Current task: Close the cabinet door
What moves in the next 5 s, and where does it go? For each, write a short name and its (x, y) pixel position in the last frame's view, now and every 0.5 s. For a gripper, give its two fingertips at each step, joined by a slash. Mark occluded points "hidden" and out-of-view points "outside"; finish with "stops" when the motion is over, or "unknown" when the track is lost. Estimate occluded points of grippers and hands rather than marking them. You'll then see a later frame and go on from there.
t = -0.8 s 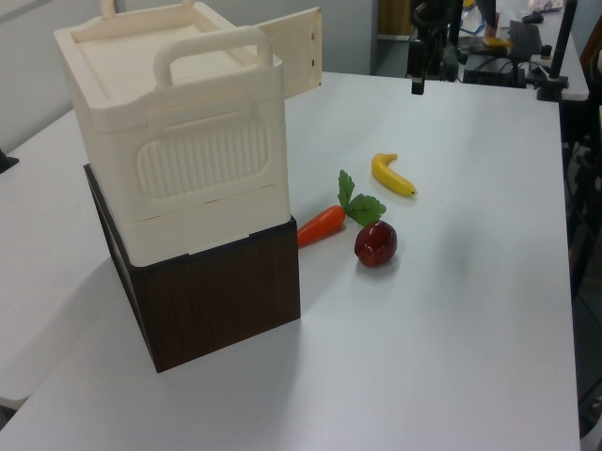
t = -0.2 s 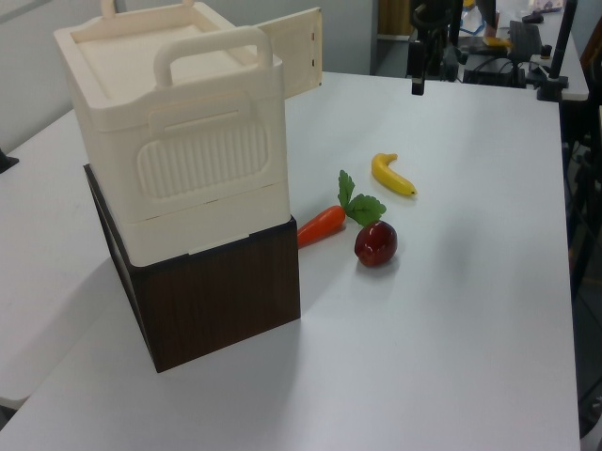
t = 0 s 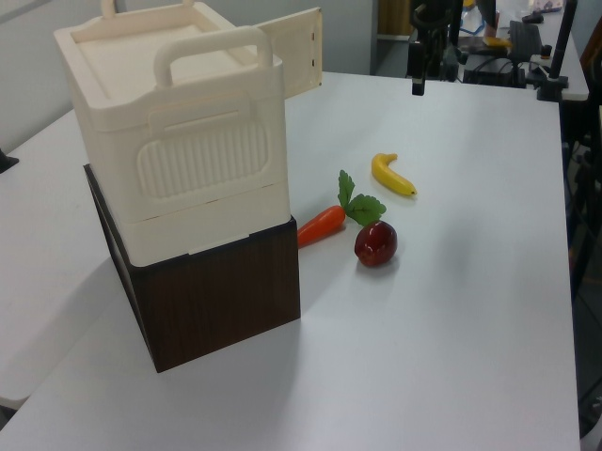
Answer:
cream plastic cabinet door: (269, 63) (269, 63) (269, 63) (269, 63) (269, 63) (270, 64) (275, 66) (281, 72) (280, 85) (260, 101) hidden
gripper: (433, 80)/(419, 98) (427, 92)/(423, 98) (420, 90)/(420, 90) (369, 36)/(369, 36) outside (295, 9)/(295, 9) (294, 15)/(294, 15) (301, 31)/(301, 31) (293, 50)/(293, 50) (279, 80)/(279, 80) (278, 84)/(278, 84)

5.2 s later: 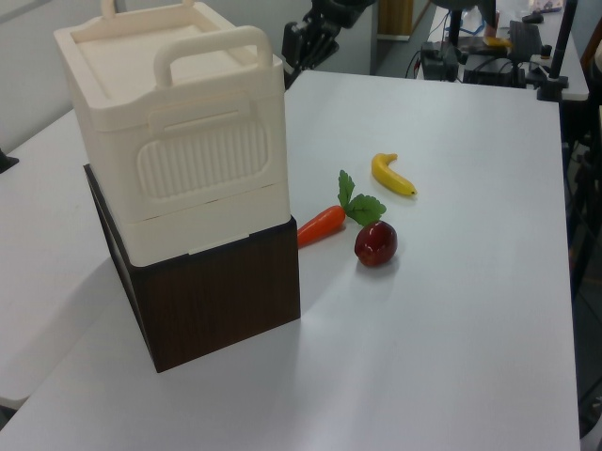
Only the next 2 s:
gripper: (280, 87)/(280, 87) (337, 103)/(337, 103) (407, 93)/(406, 93) (425, 86)/(425, 87) (437, 66)/(428, 83)

